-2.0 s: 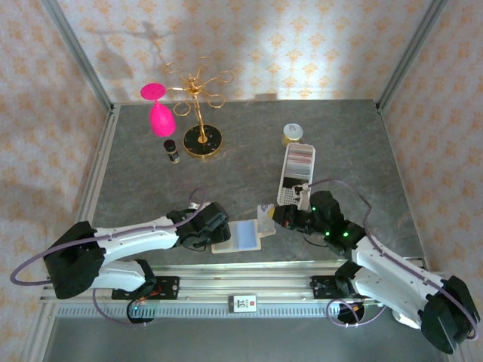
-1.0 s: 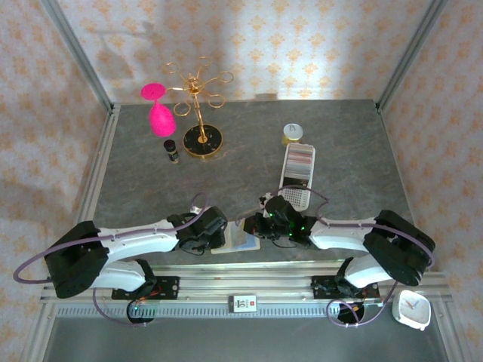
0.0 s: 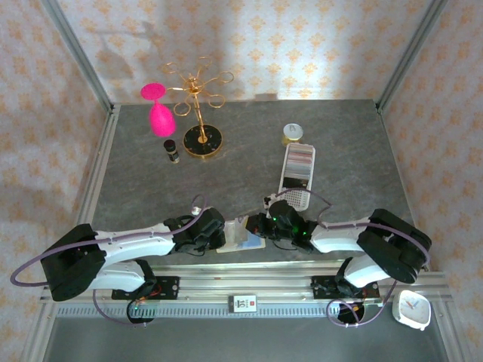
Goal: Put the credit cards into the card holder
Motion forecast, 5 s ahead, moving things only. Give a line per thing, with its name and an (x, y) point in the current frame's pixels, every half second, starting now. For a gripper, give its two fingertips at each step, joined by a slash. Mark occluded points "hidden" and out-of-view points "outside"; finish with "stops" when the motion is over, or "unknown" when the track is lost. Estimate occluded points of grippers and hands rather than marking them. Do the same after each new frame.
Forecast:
robot's right gripper: (246, 224)/(246, 224) (249, 228)/(249, 228) (249, 225)/(249, 225) (249, 226)/(249, 226) (247, 229)/(247, 229) (242, 233)/(242, 233) (242, 230)/(242, 230) (243, 227)/(243, 227) (243, 225)/(243, 225) (243, 226)/(243, 226) (241, 228)/(241, 228)

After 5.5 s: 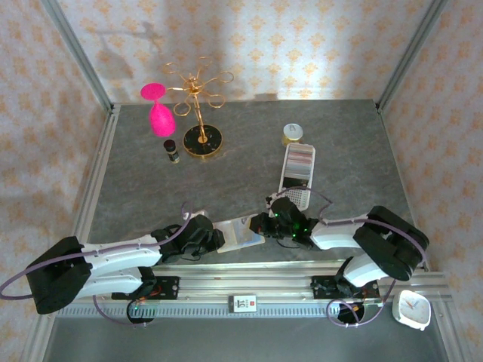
white credit card: (245, 230) (246, 228) (243, 228) (237, 232) (236, 234) (232, 235) (228, 235) (231, 234) stops
robot's left gripper: (215, 242)/(222, 239) (215, 242)/(221, 240) (217, 242)/(221, 240) (217, 242)/(221, 240) (215, 242)/(221, 240) (213, 242)/(219, 239) (214, 241)/(221, 237) (215, 241)/(220, 239) (223, 237)/(226, 236) stops
robot's right gripper: (249, 224)/(249, 224) (248, 223)/(248, 223) (247, 221)/(247, 221) (243, 227)/(243, 227) (241, 229)/(241, 229) (235, 230)/(235, 230) (230, 229)/(230, 229) (230, 230)/(230, 230) (244, 223)/(249, 224) (256, 229)/(262, 231) (252, 229)/(258, 231)

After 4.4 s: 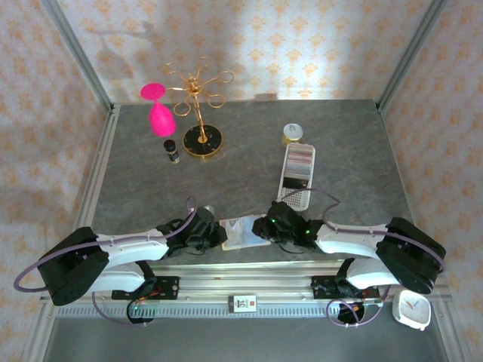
robot's left gripper: (224, 237)/(226, 236) (224, 237)/(226, 236) (224, 237)/(226, 236) (224, 237)/(226, 236) (220, 238)/(225, 236) (218, 239)/(226, 235) (203, 239)/(214, 230) (202, 237)/(213, 228) (204, 237)/(217, 229) stops
robot's right gripper: (255, 227)/(261, 230) (253, 229)/(260, 232) (252, 230)/(259, 233) (254, 232)/(258, 233) (257, 232)/(257, 232) (249, 233)/(250, 234) (226, 226)/(232, 228) (239, 193)/(248, 192) (275, 180)/(291, 162) (295, 183)/(304, 158) (293, 183)/(299, 158)

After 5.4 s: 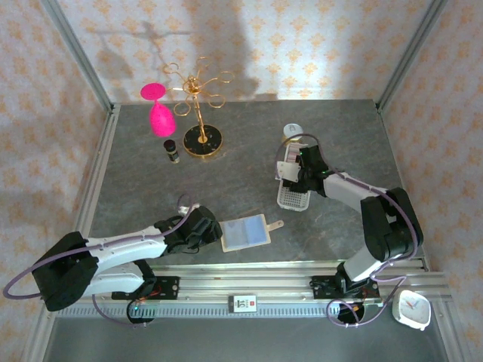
beige card holder with clear sleeves: (244, 233) (244, 233) (244, 233) (244, 233) (244, 233) (244, 233) (244, 233) (244, 233) (244, 233) (248, 233) (257, 233)
white credit card: (235, 234) (235, 234) (235, 234) (235, 234) (235, 234) (235, 234) (235, 234) (235, 234) (235, 234) (238, 234) (246, 235)
black credit card: (295, 183) (295, 183) (295, 183) (295, 183) (295, 183) (294, 183) (291, 181) (285, 173) (280, 203) (266, 221) (264, 222)
robot's left gripper: (205, 236)/(219, 231) (205, 236)/(218, 231) (205, 236)/(217, 231) (205, 236)/(217, 232) (205, 236)/(217, 232) (205, 236)/(217, 232) (205, 236)/(221, 230) (207, 235)/(226, 227) (209, 235)/(227, 227) (214, 234)/(229, 228) (233, 229)/(246, 223)
robot's right gripper: (294, 182)/(298, 164) (296, 180)/(298, 167) (296, 179)/(297, 171) (297, 179)/(297, 175) (297, 177)/(297, 177) (297, 177)/(297, 177) (294, 184)/(294, 184) (292, 172)/(292, 172) (287, 202)/(287, 202) (272, 219)/(272, 219) (270, 220)/(270, 220)

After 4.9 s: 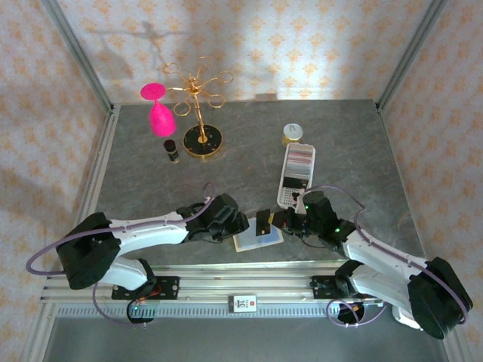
black credit card: (263, 222) (268, 222) (270, 222) (269, 223) (266, 224) (263, 225) (261, 225) (259, 231) (257, 235) (259, 225) (259, 224)
robot's left gripper: (233, 230)/(246, 224) (237, 231)/(251, 225) (231, 233)/(247, 228) (232, 235)/(247, 231) (235, 234)/(243, 232) stops
robot's right gripper: (270, 220)/(270, 220) (275, 220)/(275, 220) (276, 221)/(276, 221) (276, 222)/(276, 222) (272, 224)/(272, 224) (269, 224)/(269, 224) (268, 224)/(268, 224) (266, 230)/(266, 230) (266, 235)/(266, 235) (267, 224)/(267, 224) (265, 223)/(265, 223)

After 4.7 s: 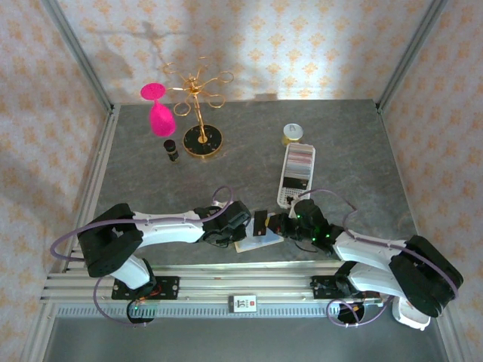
black credit card: (260, 223) (257, 224) (259, 231) (257, 232) (256, 233) (256, 234) (251, 235) (246, 236) (242, 236) stops
robot's left gripper: (237, 234)/(241, 233) (237, 234)/(241, 233) (237, 235)/(241, 233) (235, 235)/(242, 233) (233, 236)/(242, 233) (233, 236)/(242, 232) (233, 236)/(241, 232) (233, 236)/(241, 232) (223, 235)/(233, 230) stops
robot's right gripper: (267, 222)/(267, 222) (265, 223)/(265, 223) (268, 232)/(268, 232) (263, 233)/(263, 233) (264, 234)/(264, 234) (265, 235)/(265, 235) (262, 235)/(262, 235) (254, 233)/(254, 233) stops

